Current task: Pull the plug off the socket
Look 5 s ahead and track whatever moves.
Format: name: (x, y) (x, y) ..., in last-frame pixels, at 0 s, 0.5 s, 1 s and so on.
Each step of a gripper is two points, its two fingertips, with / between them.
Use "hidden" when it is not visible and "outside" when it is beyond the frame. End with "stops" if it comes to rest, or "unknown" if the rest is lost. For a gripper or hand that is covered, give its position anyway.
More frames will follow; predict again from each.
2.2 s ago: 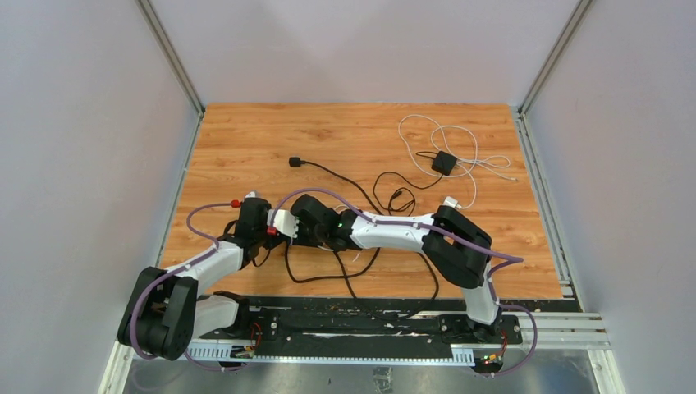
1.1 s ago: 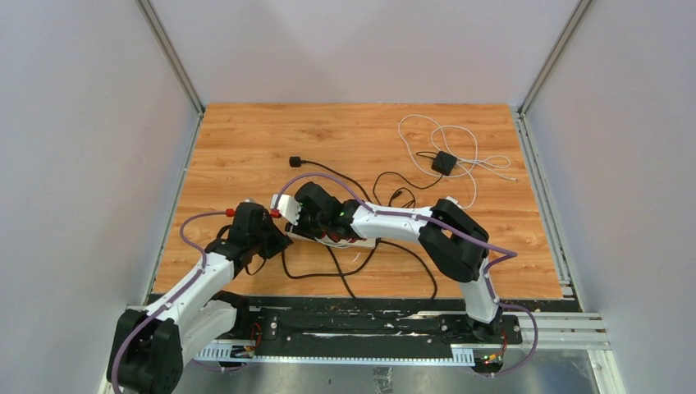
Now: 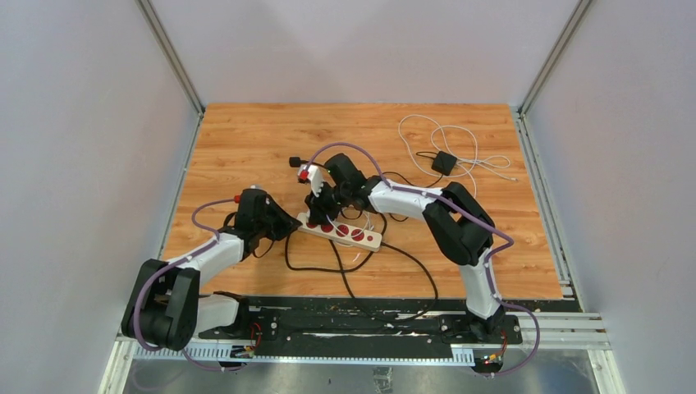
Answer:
white power strip with red sockets: (339, 231) (340, 231) hidden (341, 220) (344, 217) (345, 216) (342, 217) (338, 217) (341, 225) (341, 228) (343, 230)
robot's left gripper: (297, 227)/(300, 224) (299, 227)/(302, 224) (301, 227)/(304, 223) (301, 225)/(304, 222) (305, 220)/(308, 217) (307, 220)/(310, 217) (311, 221)/(313, 219) (295, 224)/(301, 220) (299, 216)/(305, 210) (305, 212)/(309, 208) (308, 212)/(311, 209)

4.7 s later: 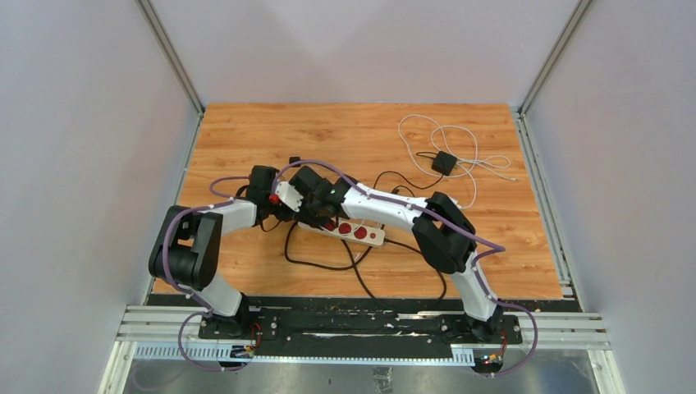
white power strip with red sockets: (341, 229) (345, 231) (348, 237) (347, 237) (346, 237) (352, 240) (359, 241) stops
robot's left gripper: (306, 212)/(310, 209) (310, 213)/(312, 211) (309, 222)/(311, 220) (291, 229)/(299, 224) (287, 226)/(304, 219) (305, 235)/(314, 230) (314, 239)/(322, 235) (318, 242)/(325, 238) (319, 241)/(325, 237) (287, 208)/(314, 199) (264, 190)/(294, 182)
robot's right gripper: (314, 225)/(317, 214) (316, 226)/(319, 216) (319, 231)/(323, 221) (318, 231)/(322, 221) (317, 233)/(320, 223) (320, 236)/(322, 226) (327, 239)/(329, 229) (332, 242)/(331, 230) (318, 223)/(321, 213) (357, 124)/(367, 114) (447, 13)/(464, 7)

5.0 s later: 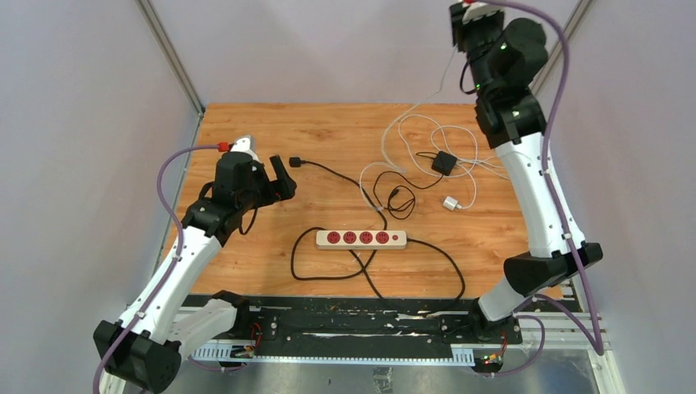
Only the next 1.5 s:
robot's left gripper: (264, 190)/(294, 182) (270, 201)/(299, 193) (272, 208)/(301, 200) (265, 211)/(295, 202)
robot's right gripper: (457, 4)/outside (496, 71)/(511, 67) (489, 187)/(499, 190) (491, 184)/(518, 197)

